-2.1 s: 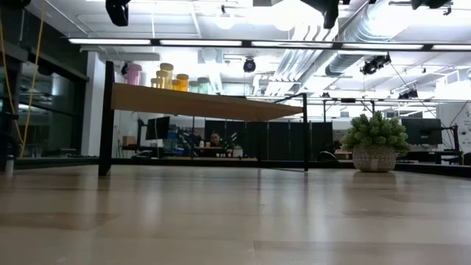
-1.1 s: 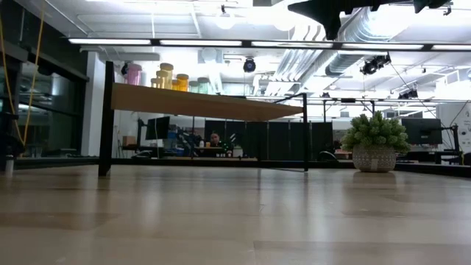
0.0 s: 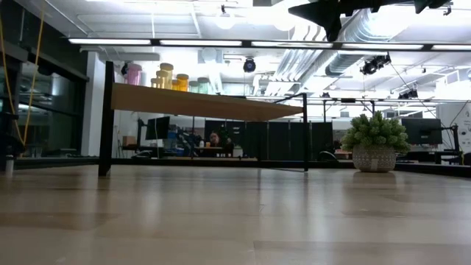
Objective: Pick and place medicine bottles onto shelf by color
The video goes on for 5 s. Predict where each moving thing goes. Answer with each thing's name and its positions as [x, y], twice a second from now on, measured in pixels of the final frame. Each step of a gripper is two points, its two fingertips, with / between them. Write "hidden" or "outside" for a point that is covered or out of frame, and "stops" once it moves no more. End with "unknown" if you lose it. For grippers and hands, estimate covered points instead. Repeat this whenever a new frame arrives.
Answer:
orange medicine bottle: hidden hidden hidden hidden hidden [186, 14] [188, 70] [188, 77] stops
robot's left gripper: outside outside outside outside outside outside [185, 58]/[187, 54] [187, 66]/[189, 64] stops
robot's right gripper: outside/[287, 12] outside/[287, 13] outside/[287, 13] outside/[287, 14] outside/[287, 15] [288, 0]/[288, 19] [278, 21]/[282, 38] [273, 21]/[277, 39] stops

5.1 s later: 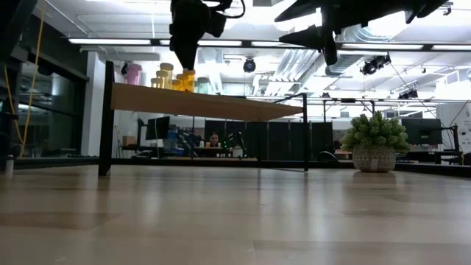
robot's left gripper: [187, 66]/[189, 62] [192, 58]/[196, 52] outside outside outside outside outside outside outside outside outside
robot's right gripper: [274, 23]/[278, 40] [274, 23]/[278, 40] [274, 22]/[278, 39] [274, 21]/[277, 37] outside outside outside/[273, 2] outside/[273, 4] outside/[274, 9] stops

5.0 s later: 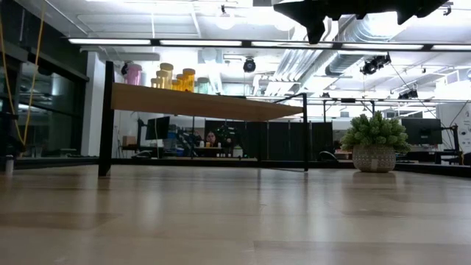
green medicine bottle: hidden hidden [183, 7] [218, 57] [213, 81] stops
robot's left gripper: outside outside outside [213, 46]/[215, 42] [208, 77]/[210, 75] [206, 80]/[209, 78] [214, 68]/[219, 65] [229, 4]/outside outside outside outside
robot's right gripper: outside/[274, 9] outside/[274, 10] outside/[274, 10] outside/[273, 9] outside/[273, 7] outside/[273, 9] outside/[273, 10] outside/[273, 9] outside/[273, 7] outside outside

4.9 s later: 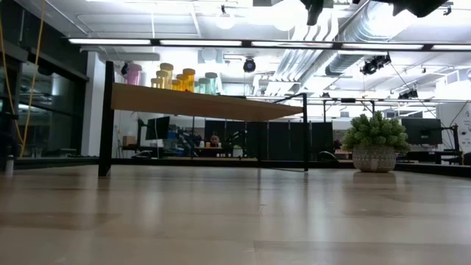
robot's left gripper: outside outside outside [116, 27]/[116, 27] [117, 46]/[117, 46] stops
robot's right gripper: outside outside outside outside [292, 2]/[291, 14] [363, 23]/[363, 23] [369, 64]/[369, 64] [368, 69]/[368, 69] stops

